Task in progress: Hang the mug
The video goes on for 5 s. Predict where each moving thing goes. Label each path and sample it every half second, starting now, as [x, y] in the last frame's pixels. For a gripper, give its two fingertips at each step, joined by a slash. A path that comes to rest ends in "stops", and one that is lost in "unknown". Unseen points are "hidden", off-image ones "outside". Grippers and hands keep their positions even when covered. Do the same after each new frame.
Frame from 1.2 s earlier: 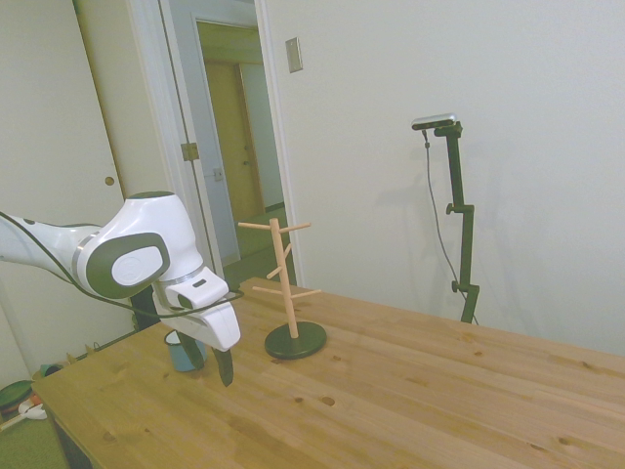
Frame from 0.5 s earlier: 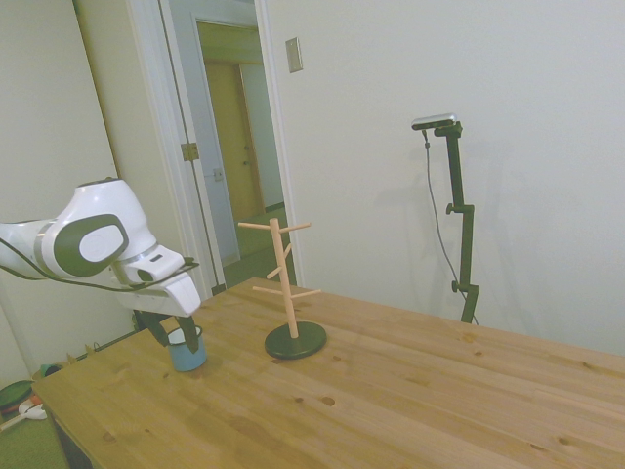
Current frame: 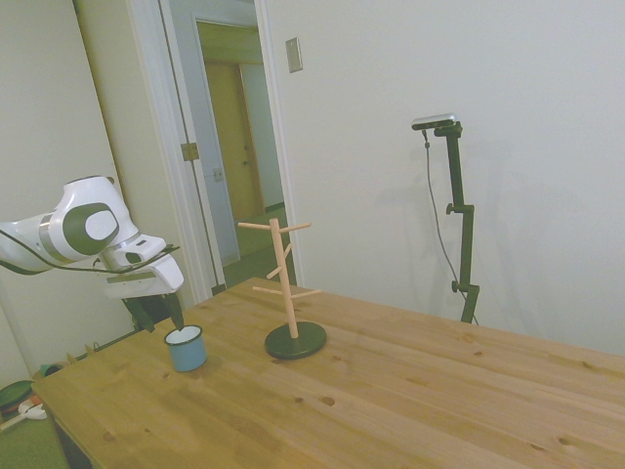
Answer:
blue mug: [186, 349] [186, 349] [186, 349] [187, 349] [189, 349] [191, 350] [196, 344] [206, 324] [219, 306] [231, 299] [240, 296]
gripper: [179, 326]/[153, 327] [175, 332]/[148, 335] [176, 336]/[149, 340] [179, 339]/[153, 343] [181, 342]/[162, 345] [180, 345]/[171, 346] [183, 344]/[183, 344] [193, 320]/[193, 320] [207, 303]/[207, 303] [219, 295]/[219, 295] [226, 292]/[226, 292]

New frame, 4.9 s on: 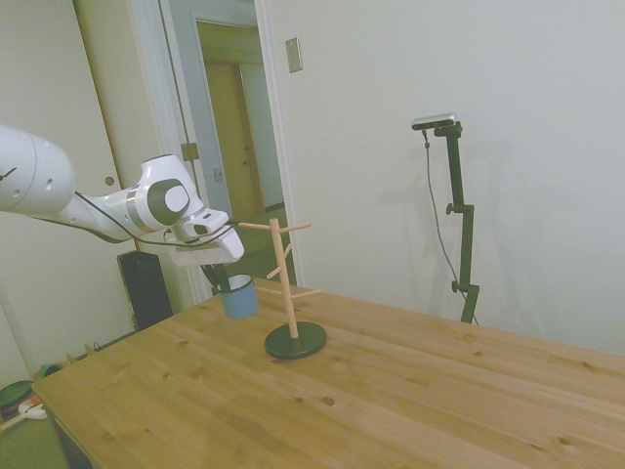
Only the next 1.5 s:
blue mug: [238, 296] [245, 298] [251, 301] [255, 302]
gripper: [226, 293]/[226, 293] [230, 293]/[230, 293] [237, 294]/[237, 294] [242, 298]/[242, 298]

